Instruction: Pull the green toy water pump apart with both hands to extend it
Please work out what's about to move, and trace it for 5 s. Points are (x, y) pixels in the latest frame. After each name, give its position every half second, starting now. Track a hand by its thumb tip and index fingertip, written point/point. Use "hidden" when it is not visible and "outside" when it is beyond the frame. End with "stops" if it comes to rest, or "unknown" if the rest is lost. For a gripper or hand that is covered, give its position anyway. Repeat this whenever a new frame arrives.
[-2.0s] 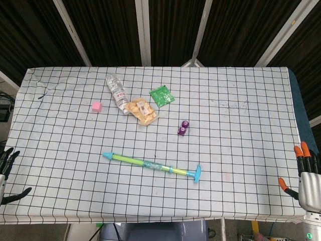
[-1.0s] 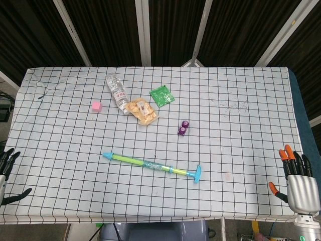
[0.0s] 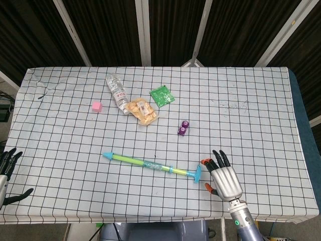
left robot hand: (33, 189)/(22, 153) (34, 189)/(24, 153) (34, 189)/(24, 152) (35, 189)/(24, 153) (34, 189)/(24, 153) (35, 189)/(25, 152) (39, 186)/(30, 149) (64, 166)/(66, 134) (90, 162)/(95, 137) (108, 166)/(112, 146) (117, 168)/(121, 151)
right robot hand: (206, 184)/(202, 162) (196, 184)/(194, 167) (188, 183)/(186, 168) (188, 180)/(187, 167) (186, 179)/(185, 169) (187, 177)/(186, 169) (189, 174)/(188, 166) (190, 173)/(189, 166) (190, 173)/(189, 166) (192, 173)/(191, 166) (193, 173)/(192, 165)

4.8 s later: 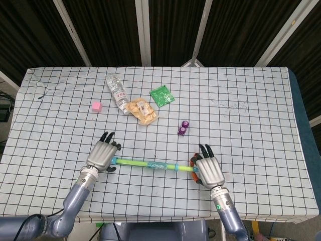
green and blue toy water pump: (158, 165) (159, 165) (159, 165) (159, 165) (158, 164) (156, 163) (151, 158) (149, 155) (153, 152) (157, 151) (165, 156)
left robot hand: (115, 168)/(119, 149) (120, 169)/(123, 154) (123, 166)/(124, 156) (123, 165)/(124, 157) (118, 166)/(119, 157) (107, 167)/(108, 158) (91, 160)/(92, 151) (85, 156)/(84, 147) (84, 154)/(83, 146) (86, 155)/(85, 146) (88, 162)/(92, 141)
right robot hand: (193, 173)/(192, 165) (194, 172)/(193, 165) (194, 172)/(193, 165) (194, 172)/(193, 164) (197, 171)/(197, 163) (203, 169)/(203, 161) (210, 165)/(210, 157) (217, 162)/(218, 155) (224, 160)/(225, 152) (230, 158)/(230, 151) (241, 156)/(240, 138)

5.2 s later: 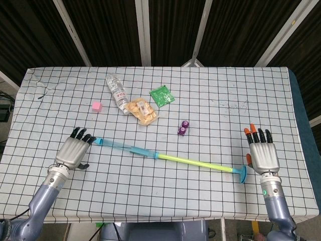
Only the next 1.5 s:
left robot hand: (89, 165)/(95, 138) (84, 169)/(88, 138) (65, 179)/(64, 143) (49, 189)/(44, 152)
right robot hand: (248, 155)/(246, 130) (255, 161)/(257, 133) (263, 174)/(270, 141) (272, 179)/(283, 147)

